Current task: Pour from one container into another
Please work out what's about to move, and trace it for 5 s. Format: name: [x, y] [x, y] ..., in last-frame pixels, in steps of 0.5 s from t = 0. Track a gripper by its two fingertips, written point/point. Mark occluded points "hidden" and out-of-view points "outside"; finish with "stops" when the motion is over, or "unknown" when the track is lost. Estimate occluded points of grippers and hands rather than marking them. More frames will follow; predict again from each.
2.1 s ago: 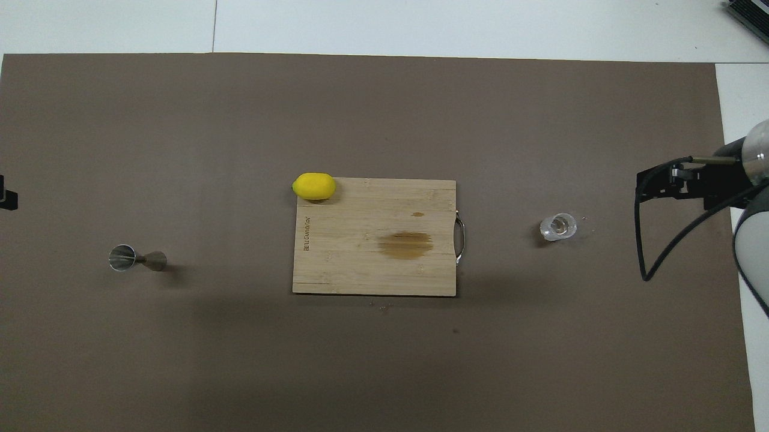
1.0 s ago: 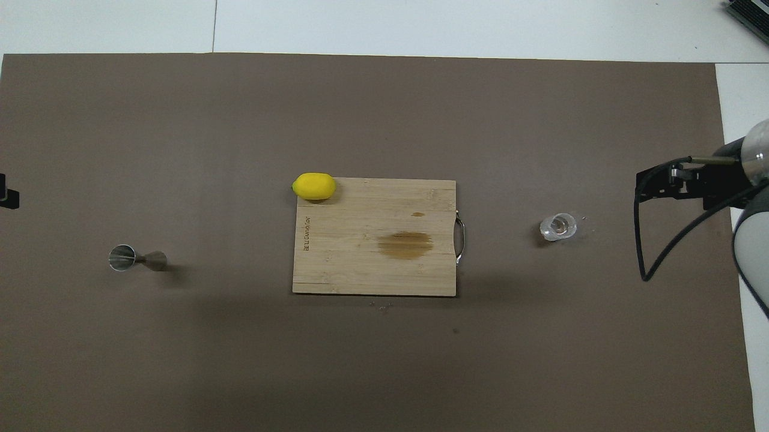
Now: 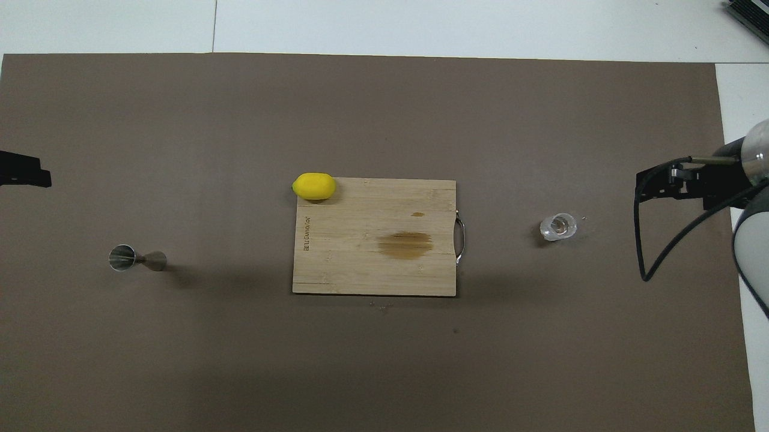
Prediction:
robot's left gripper: [77, 184]/[15, 191] [125, 204]/[64, 205] [174, 214]/[113, 208] [160, 225]/[102, 224] [79, 224]/[38, 218] [51, 229]/[37, 207] [47, 265]/[54, 232] [76, 281]/[89, 240] [94, 287]/[102, 240] [115, 284]/[121, 237] [121, 282]/[127, 236]

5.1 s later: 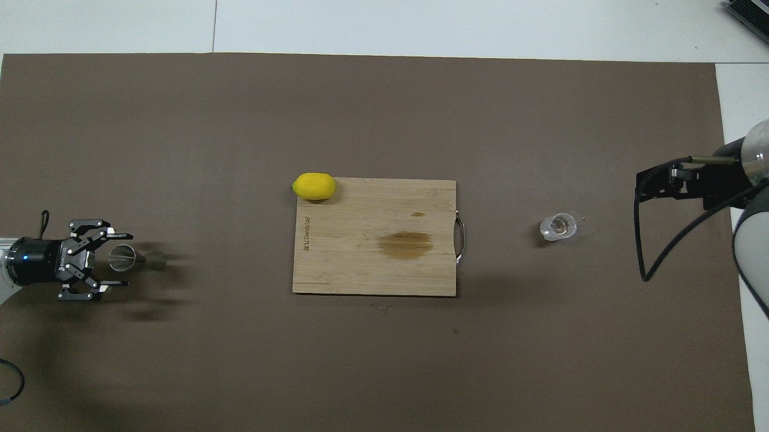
metal jigger: [124, 258] [124, 258] [126, 252] [182, 238] [264, 220] [348, 227] [421, 237] [420, 242] [414, 242] stops
robot's left gripper: [122, 281]/[127, 237] [127, 271]/[129, 239] [130, 264]/[130, 239] [165, 243]/[166, 217] [266, 229]/[267, 202] [349, 232]/[347, 206] [431, 248]/[424, 222] [427, 251]/[420, 226] [422, 250]/[415, 225] [417, 262]/[404, 216] [344, 261]/[335, 214]
robot's right gripper: [705, 202]/[640, 195] [705, 202]/[640, 195] [705, 202]/[640, 195] [705, 202]/[640, 195] [705, 202]/[640, 195] [705, 202]/[640, 195] [705, 202]/[640, 195] [708, 199]/[644, 192] [700, 196]/[639, 179] [667, 212]/[630, 172] [622, 222]/[608, 177]

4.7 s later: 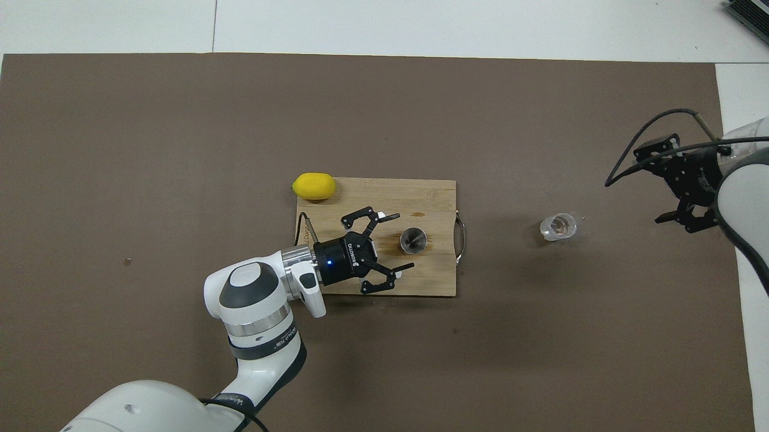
small clear glass: [558, 227] [558, 227] [558, 227] [558, 227] [558, 227] [558, 227] [555, 229] [528, 224] [496, 222] [464, 226] [451, 232]
robot's left gripper: [394, 258]/[382, 213] [294, 270]/[289, 223] [147, 287]/[156, 238] [48, 277]/[64, 226] outside/[1, 212] [3, 258]/outside [30, 249]/outside [26, 244]/outside [9, 242]/outside [27, 227]/outside [31, 226]/outside
robot's right gripper: [652, 217]/[627, 172] [604, 231]/[596, 188] [583, 244]/[583, 203] [570, 248]/[571, 209] [558, 246]/[562, 208] [553, 246]/[556, 212] [555, 238]/[557, 216] [532, 232]/[534, 209] [499, 233]/[497, 208] [464, 238]/[459, 214] [458, 244]/[448, 220]

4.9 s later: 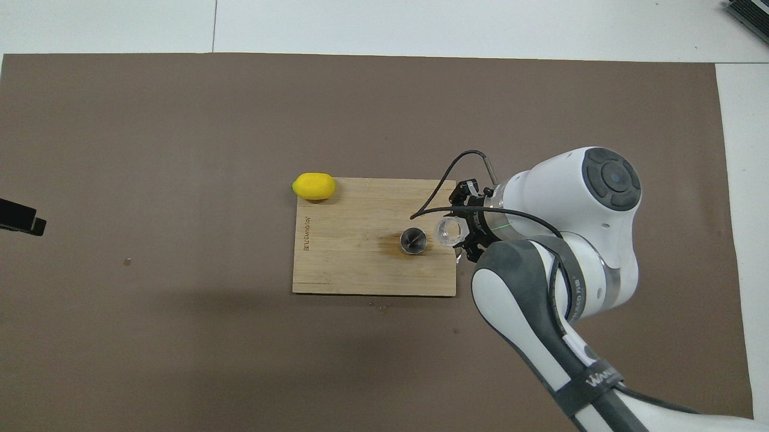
small clear glass: [452, 232] [445, 233] [433, 231] [429, 233] [425, 234] [424, 234] hidden hidden hidden [431, 231] [482, 210]
robot's right gripper: [458, 243]/[449, 219] [457, 239]/[448, 215] [445, 239]/[437, 214] [443, 237]/[434, 213] [440, 238]/[431, 214] [442, 236]/[432, 212] [439, 237]/[430, 212] [443, 235]/[432, 212] [443, 237]/[434, 212] [443, 239]/[439, 214] [482, 223]/[482, 198]

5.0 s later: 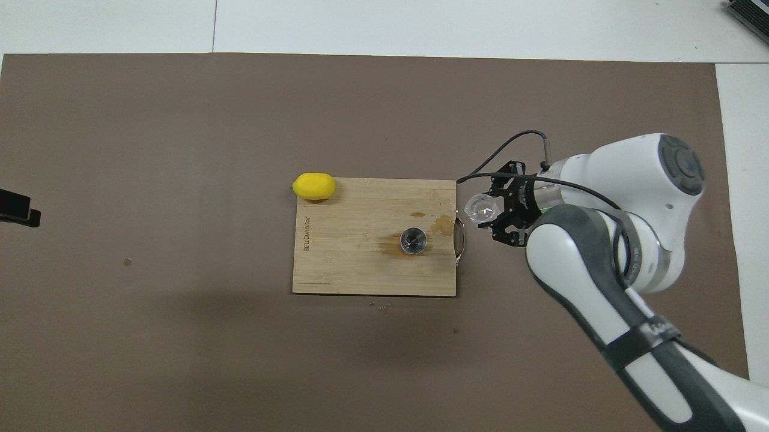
small clear glass: [482, 210] [517, 214] [554, 218] [552, 223] stops
robot's left gripper: [28, 219]/outside [29, 218]/outside [30, 218]/outside [51, 216]/outside [78, 214]/[11, 215] stops
robot's right gripper: [482, 223]/[482, 198] [537, 226]/[537, 202] [553, 229]/[553, 207] [549, 236]/[548, 210] [570, 233]/[570, 188] [598, 234]/[574, 191] [623, 210]/[572, 191] [679, 198]/[616, 184] [698, 208]/[633, 193] [688, 214]/[625, 200] [686, 210]/[622, 198]

